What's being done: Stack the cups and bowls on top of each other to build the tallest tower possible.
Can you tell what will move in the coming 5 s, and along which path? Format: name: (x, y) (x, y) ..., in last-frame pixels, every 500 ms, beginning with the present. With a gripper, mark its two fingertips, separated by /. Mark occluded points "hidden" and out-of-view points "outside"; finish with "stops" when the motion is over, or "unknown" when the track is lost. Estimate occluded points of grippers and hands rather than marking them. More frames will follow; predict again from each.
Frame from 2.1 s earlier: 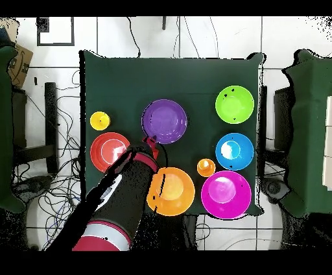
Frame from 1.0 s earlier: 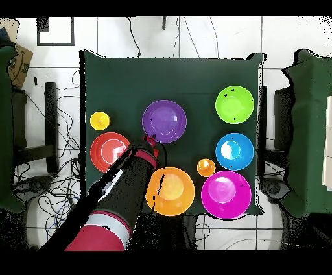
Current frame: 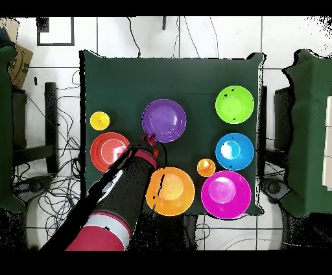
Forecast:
purple bowl: (164, 121) (163, 117) (162, 115) (163, 115) (166, 115) (167, 113) (167, 113) (165, 112) (163, 111) (161, 108) (160, 107)
gripper: (152, 136)/(152, 136) (152, 133)/(152, 133) (151, 131)/(151, 131) (152, 131)/(152, 131) (155, 130)/(155, 130) (154, 128)/(154, 128) (154, 127)/(154, 127) (152, 127)/(152, 127) (151, 126)/(151, 126) (147, 123)/(147, 123) (146, 122)/(146, 122)

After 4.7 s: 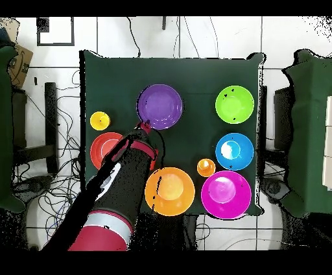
purple bowl: (159, 107) (160, 108) (160, 107) (159, 106) (159, 106) (159, 106) (162, 105) (165, 106) (166, 108) (164, 108) (162, 108)
gripper: (146, 122)/(146, 122) (146, 123)/(146, 123) (146, 122)/(146, 122) (146, 121)/(146, 121) (147, 122)/(147, 122) (147, 122)/(147, 122) (150, 121)/(150, 121) (154, 121)/(154, 121) (154, 123)/(154, 123) stops

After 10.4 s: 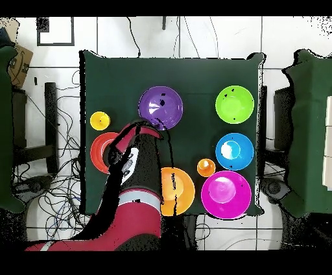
gripper: (151, 133)/(157, 126) (150, 133)/(156, 126) (150, 133)/(156, 126) (151, 132)/(156, 126) (150, 132)/(155, 126) (147, 135)/(152, 128) (146, 139)/(152, 132) (152, 145)/(159, 139) (176, 149)/(184, 144) (204, 156)/(213, 150) (209, 152)/(218, 145)

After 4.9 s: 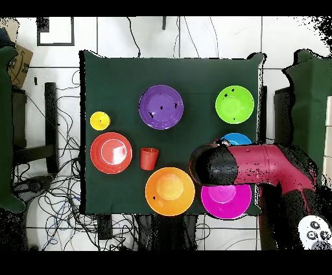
gripper: (209, 153)/(219, 145) (198, 149)/(206, 141) (192, 154)/(200, 146) (184, 163)/(191, 155) (181, 167)/(187, 159) (190, 162)/(197, 154) (197, 155)/(204, 147) (191, 153)/(197, 144) (185, 149)/(190, 140) (189, 143)/(194, 134) (197, 136)/(201, 127)

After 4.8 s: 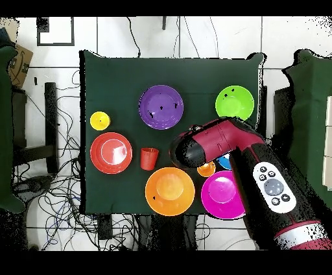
gripper: (193, 139)/(198, 130) (200, 133)/(204, 124) (201, 123)/(207, 115) (205, 118)/(214, 114) (221, 123)/(231, 121) (231, 125)/(242, 124) (230, 132)/(241, 133) (218, 138)/(229, 139) (204, 135)/(214, 135) (197, 132)/(207, 132) (195, 133)/(205, 132)

